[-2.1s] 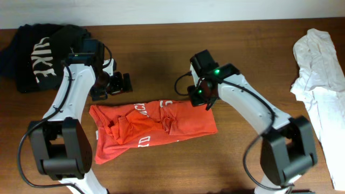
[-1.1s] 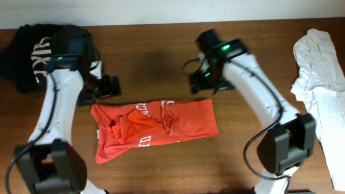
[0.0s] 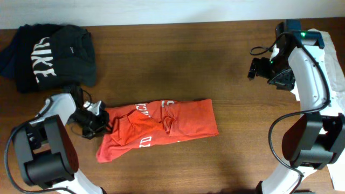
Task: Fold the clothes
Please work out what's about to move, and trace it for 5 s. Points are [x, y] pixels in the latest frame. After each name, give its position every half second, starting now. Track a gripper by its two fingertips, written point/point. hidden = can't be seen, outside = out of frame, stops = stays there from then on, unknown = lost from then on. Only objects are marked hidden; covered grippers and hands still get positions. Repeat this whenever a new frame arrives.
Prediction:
red T-shirt with white lettering: [154, 127] [150, 122] [161, 123] [162, 122] [162, 123] [164, 126] [166, 126] [166, 126] [166, 126] [167, 126] [176, 121]
robot's left gripper: [112, 132]/[112, 132] [129, 101]/[129, 101] [179, 123]/[185, 125] [158, 132]/[183, 140] [168, 140]/[168, 140] [189, 159]/[189, 159] [168, 101]/[174, 103] [199, 108]/[199, 108] [190, 85]/[190, 85] [174, 113]/[174, 113] [155, 77]/[179, 81]

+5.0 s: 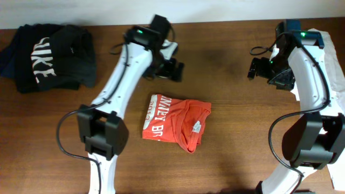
red T-shirt with white lettering: [176, 121] [176, 121] [176, 121] [161, 108] [124, 76] [87, 52] [56, 47] [44, 51] [43, 53] stops
robot's left gripper: [155, 77]/[179, 81] [125, 109]/[146, 106] [142, 119]/[155, 117] [154, 119]/[164, 119] [113, 76]/[114, 76] [81, 45]/[82, 45] [31, 43]/[31, 43] [7, 66]/[30, 54] [44, 60]/[58, 51] [73, 66]/[101, 55] [139, 87]/[168, 95]

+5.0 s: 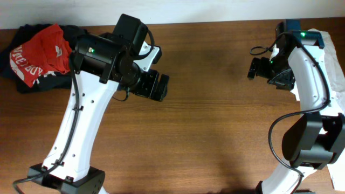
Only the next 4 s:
robot's left gripper: [139, 87]/[168, 95] [143, 78]/[169, 91] [101, 104]/[132, 115] [91, 120]/[121, 124] stops
robot's right gripper: [251, 79]/[276, 87] [251, 79]/[276, 87] [251, 78]/[276, 87] [251, 78]/[276, 87] [251, 78]/[276, 87] [251, 79]/[277, 87] [253, 56]/[283, 63] [245, 108]/[272, 110] [243, 117]/[269, 117]

